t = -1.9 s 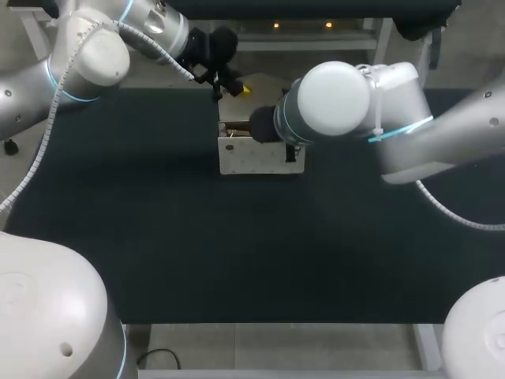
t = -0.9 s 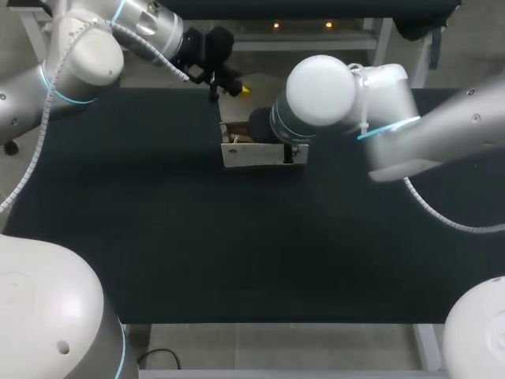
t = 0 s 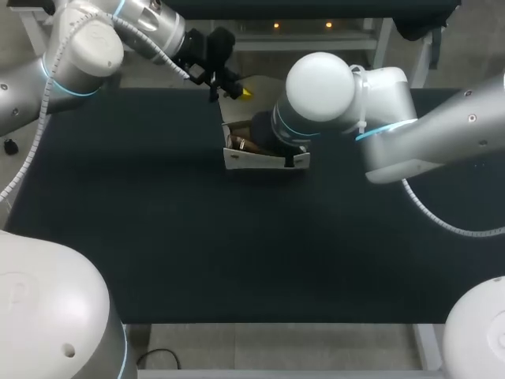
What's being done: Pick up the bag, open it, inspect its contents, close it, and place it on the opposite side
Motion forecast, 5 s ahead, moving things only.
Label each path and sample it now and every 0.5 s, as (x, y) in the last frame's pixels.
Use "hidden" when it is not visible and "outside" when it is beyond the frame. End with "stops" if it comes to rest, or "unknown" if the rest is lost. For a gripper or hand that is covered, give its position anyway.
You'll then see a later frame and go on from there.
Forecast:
white handbag: (264, 126) (264, 126) (264, 126) (265, 130) (265, 134) (265, 139) (261, 143) (260, 141) (259, 145) (259, 148) (260, 144)
robot's left gripper: (247, 92) (248, 89) (249, 89) (249, 89) (249, 90) (251, 95) (248, 101) (245, 101) (246, 111) (246, 114) (244, 108)
robot's right gripper: (284, 138) (284, 137) (284, 137) (283, 135) (281, 126) (285, 116) (284, 115) (286, 130) (287, 158) (286, 163) (283, 171)

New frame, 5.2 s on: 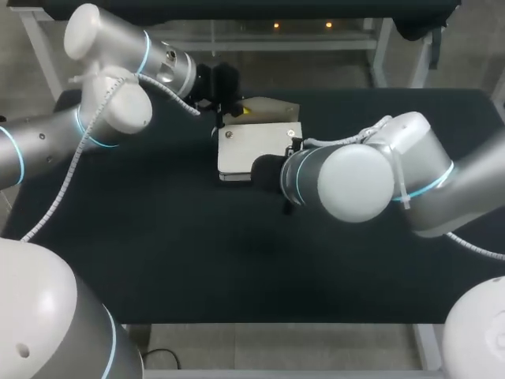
white handbag: (260, 141) (260, 149) (257, 154) (255, 155) (254, 155) (254, 158) (253, 161) stops
robot's left gripper: (246, 108) (250, 119) (248, 124) (247, 125) (248, 126) (244, 134) (244, 133) (241, 127) (242, 142) (237, 155) (236, 150)

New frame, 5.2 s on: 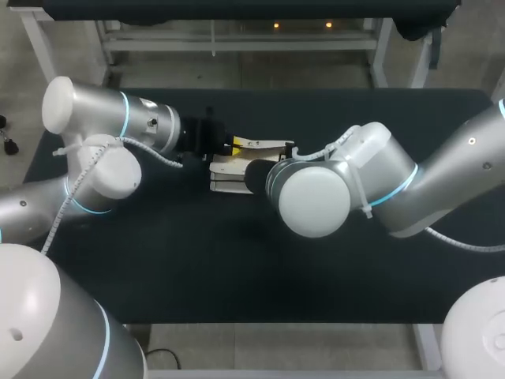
robot's left gripper: (237, 146) (239, 149) (238, 150) (239, 145) (243, 148) (243, 153) (241, 149) (232, 133) (224, 125) (217, 126) (214, 126)
robot's right gripper: (280, 173) (280, 173) (280, 173) (280, 173) (281, 174) (282, 174) (281, 173) (280, 174) (286, 164) (299, 149) (304, 140)

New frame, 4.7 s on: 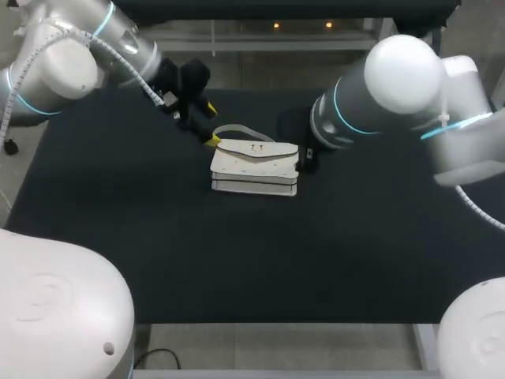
robot's left gripper: (213, 125) (217, 126) (212, 121) (210, 131) (210, 132) (201, 140) (213, 142) (214, 142) (217, 143) (221, 146) (222, 147)
robot's right gripper: (303, 143) (303, 139) (309, 132) (314, 135) (313, 134) (312, 140) (310, 141) (304, 151) (295, 152) (292, 154) (293, 157)

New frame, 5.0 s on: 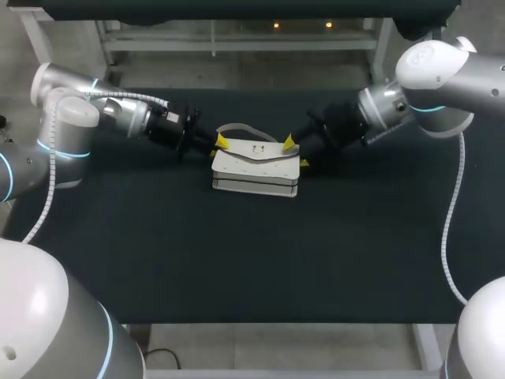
white handbag: (256, 166) (256, 166) (257, 166) (258, 166) (258, 166) (258, 166) (259, 166) (272, 165) (291, 161) (300, 157) (337, 141)
robot's left gripper: (222, 147) (222, 147) (222, 150) (219, 146) (205, 145) (196, 146) (193, 147) (188, 149) (175, 136) (172, 134) (157, 133)
robot's right gripper: (293, 157) (295, 156) (295, 159) (299, 156) (310, 159) (303, 162) (301, 165) (315, 161) (333, 153) (339, 147) (380, 135)

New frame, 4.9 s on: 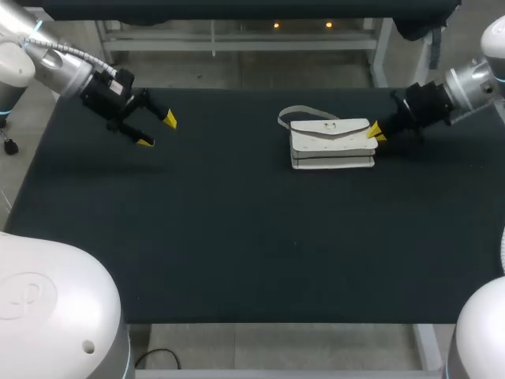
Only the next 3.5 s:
white handbag: (331, 142) (361, 136) (384, 131) (396, 130) (414, 122) (429, 116) (435, 113) (440, 111)
robot's left gripper: (160, 131) (155, 125) (152, 122) (150, 119) (139, 116) (132, 113) (130, 112) (127, 112)
robot's right gripper: (374, 137) (403, 131) (427, 128) (438, 125) (450, 118) (472, 109) (481, 105) (484, 106)

